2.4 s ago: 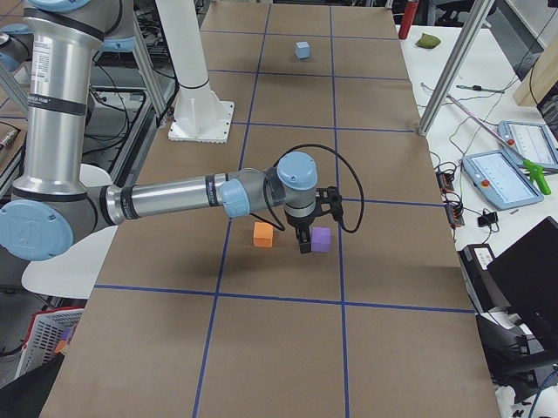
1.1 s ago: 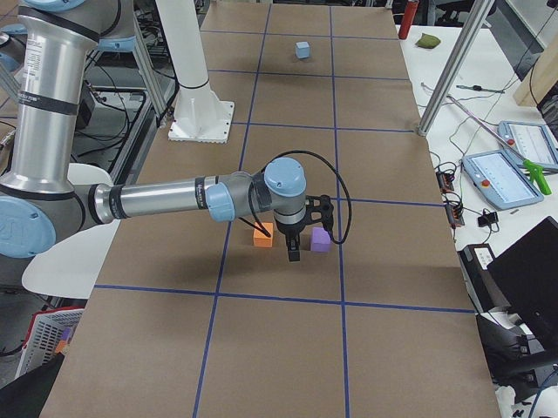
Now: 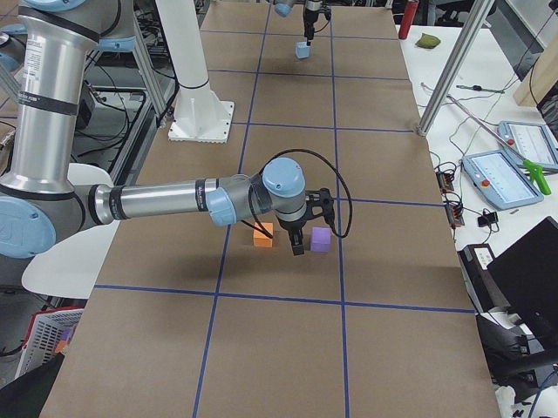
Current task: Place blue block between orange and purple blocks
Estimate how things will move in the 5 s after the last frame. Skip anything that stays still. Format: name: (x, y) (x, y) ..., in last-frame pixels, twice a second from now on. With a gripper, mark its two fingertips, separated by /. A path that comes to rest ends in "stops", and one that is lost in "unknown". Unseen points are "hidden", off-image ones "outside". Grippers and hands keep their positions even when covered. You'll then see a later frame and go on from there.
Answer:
light blue block: (303, 50) (303, 50) (303, 51) (307, 61) (310, 85) (306, 115) (303, 131) (300, 136) hidden hidden hidden
robot's left gripper: (302, 44)/(305, 52) (300, 49)/(303, 57) (298, 53)/(300, 61) (306, 64)/(307, 69) (302, 92)/(302, 98) (303, 123)/(303, 130) (299, 135)/(299, 143) (298, 134)/(298, 145) (313, 108)/(313, 120) (321, 62)/(318, 72) (320, 47)/(317, 57)
robot's right gripper: (295, 221)/(300, 249) (296, 220)/(299, 249) (296, 220)/(299, 248) (296, 220)/(299, 248) (295, 218)/(299, 246) (294, 215)/(298, 243) (293, 214)/(297, 241) (297, 207)/(302, 233) (320, 170)/(322, 193) (313, 135)/(315, 153) (309, 128)/(312, 144)

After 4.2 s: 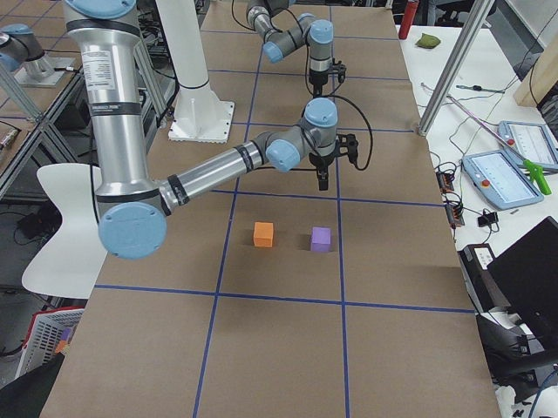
light blue block: hidden hidden hidden (302, 138) (302, 138) (303, 140) (303, 165) (293, 202) (288, 226) (288, 230) (288, 234)
robot's left gripper: (318, 89)/(316, 100) (321, 51)/(318, 61) (319, 47)/(317, 57) (319, 47)/(317, 57) (319, 47)/(317, 57) (319, 47)/(317, 57) (319, 47)/(317, 56) (319, 46)/(317, 56) (319, 45)/(317, 55) (322, 35)/(318, 45) (322, 19)/(317, 29)
robot's right gripper: (320, 153)/(322, 173) (311, 130)/(313, 146) (309, 127)/(311, 142) (305, 129)/(308, 143) (304, 132)/(307, 146) (306, 134)/(308, 144) (307, 161)/(307, 173) (296, 205)/(293, 217) (292, 223)/(289, 237) (291, 231)/(288, 244) (292, 232)/(289, 245)

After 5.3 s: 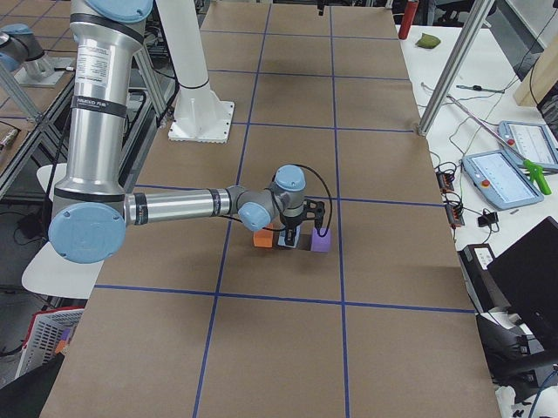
robot's left gripper: (323, 12)/(317, 21) (323, 8)/(317, 17) (322, 7)/(317, 16) (323, 2)/(317, 11) outside/(316, 3) outside stops
robot's right gripper: (294, 231)/(292, 244) (296, 231)/(294, 245) (297, 228)/(295, 245) (296, 223)/(294, 245) (298, 220)/(295, 245) (303, 235)/(303, 264) (311, 234)/(313, 264) (312, 234)/(314, 263) (311, 230)/(314, 259) stops

